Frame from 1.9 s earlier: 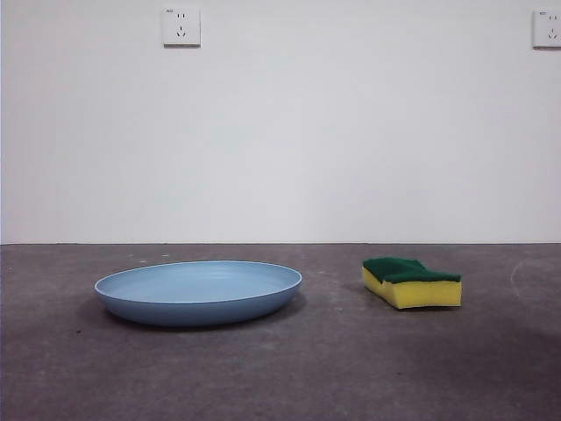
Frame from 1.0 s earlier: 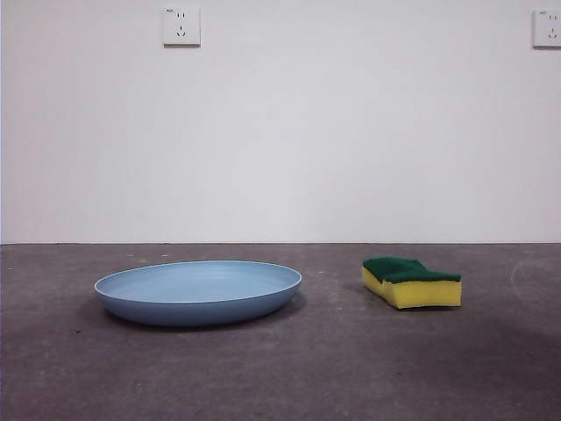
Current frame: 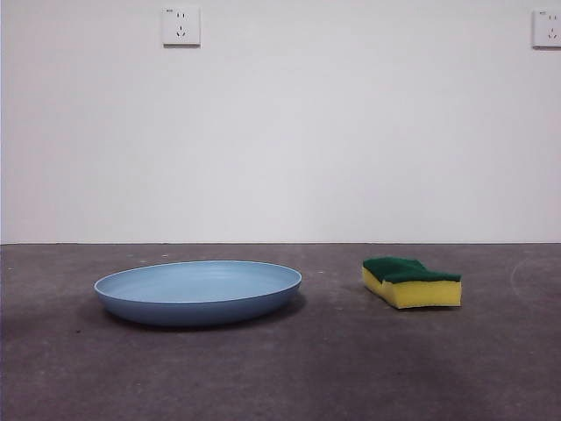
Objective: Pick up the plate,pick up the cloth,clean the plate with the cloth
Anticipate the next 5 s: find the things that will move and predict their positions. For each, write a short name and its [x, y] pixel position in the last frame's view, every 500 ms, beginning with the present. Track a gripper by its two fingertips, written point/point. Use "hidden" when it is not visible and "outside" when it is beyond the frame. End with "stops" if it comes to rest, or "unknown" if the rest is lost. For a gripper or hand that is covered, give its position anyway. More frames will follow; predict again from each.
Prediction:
blue plate: [198, 292] [198, 292] [198, 292] [198, 292] [197, 291] [201, 294] [202, 230] [177, 122] [170, 130] [170, 130] [167, 140]
yellow and green sponge: [412, 283] [412, 283] [412, 283] [412, 283] [412, 283] [412, 283] [412, 283] [412, 283] [412, 283] [417, 285] [408, 215]
left gripper: outside [13, 87]/[24, 77] [49, 169]/[94, 146] [73, 250]/[142, 226] [90, 296]/[139, 287] [127, 290]/[132, 290] [127, 210]/[132, 211] [100, 103]/[106, 103] [93, 110]/[99, 110] [93, 110]/[99, 110] [91, 115]/[98, 115]
right gripper: outside [536, 109]/[547, 118] [513, 125]/[556, 151] [498, 134]/[559, 171] [498, 134]/[559, 171] [496, 133]/[559, 170] [455, 88]/[539, 133] [378, 181]/[452, 196] [378, 285]/[450, 278] [390, 293]/[434, 281] [402, 215]/[414, 211]

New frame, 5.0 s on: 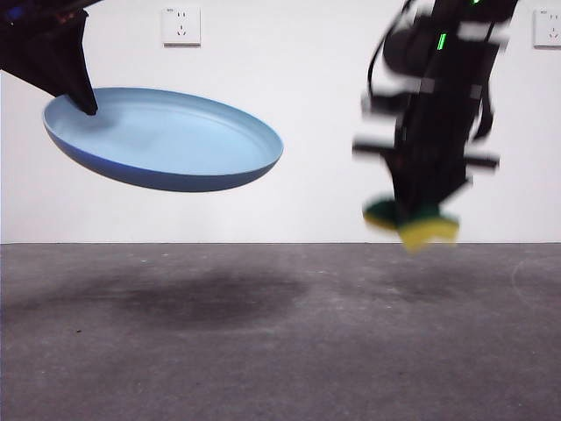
blue plate: [163, 139] [247, 150] [268, 148] [280, 145] [292, 118] [269, 140] [271, 127] [227, 201] [200, 264] [198, 291] [198, 291]
yellow and green sponge: [411, 223] [340, 74] [330, 124] [321, 142] [240, 94] [358, 152] [266, 97] [325, 40] [359, 6] hidden [384, 231]
left gripper: [88, 114]/[94, 114] [164, 134]/[170, 134] [181, 130]/[187, 129] [190, 127]/[197, 126] [200, 119]/[206, 118] [185, 118]/[192, 118] [183, 120]/[189, 118] [148, 177]/[155, 176] [123, 239]/[136, 239] [119, 227]/[162, 220] [96, 93]/[169, 65]
right gripper: [406, 224]/[417, 219] [335, 60]/[345, 60] [324, 121]/[336, 116] [313, 145]/[325, 139] [237, 97]/[248, 95] [352, 151]/[364, 145] [262, 102]/[273, 98] outside outside outside [379, 229]/[392, 225]

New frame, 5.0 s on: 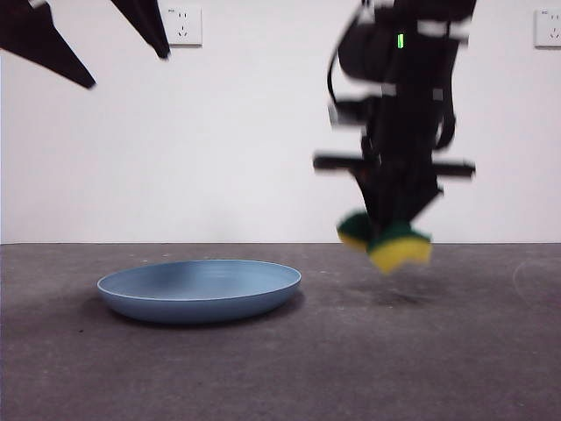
yellow and green sponge: [385, 240] [403, 270] [414, 286] stops
left gripper: [93, 87]/[167, 58] [83, 79]/[158, 48] [77, 73]/[134, 54] [84, 57]/[105, 51] [60, 69]/[65, 62] [31, 108]/[36, 99] outside outside outside outside outside
right gripper: [380, 239]/[393, 234] [365, 276]/[422, 267] [357, 247]/[425, 242] [380, 112]/[409, 116] [449, 44]/[453, 50] [493, 49]/[497, 56] stops

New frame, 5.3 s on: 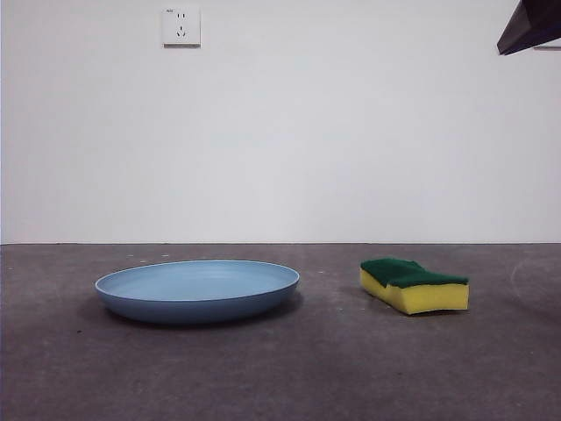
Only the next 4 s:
right gripper: [497, 47]/[501, 54] [508, 28]/[512, 36] outside outside outside outside outside outside outside

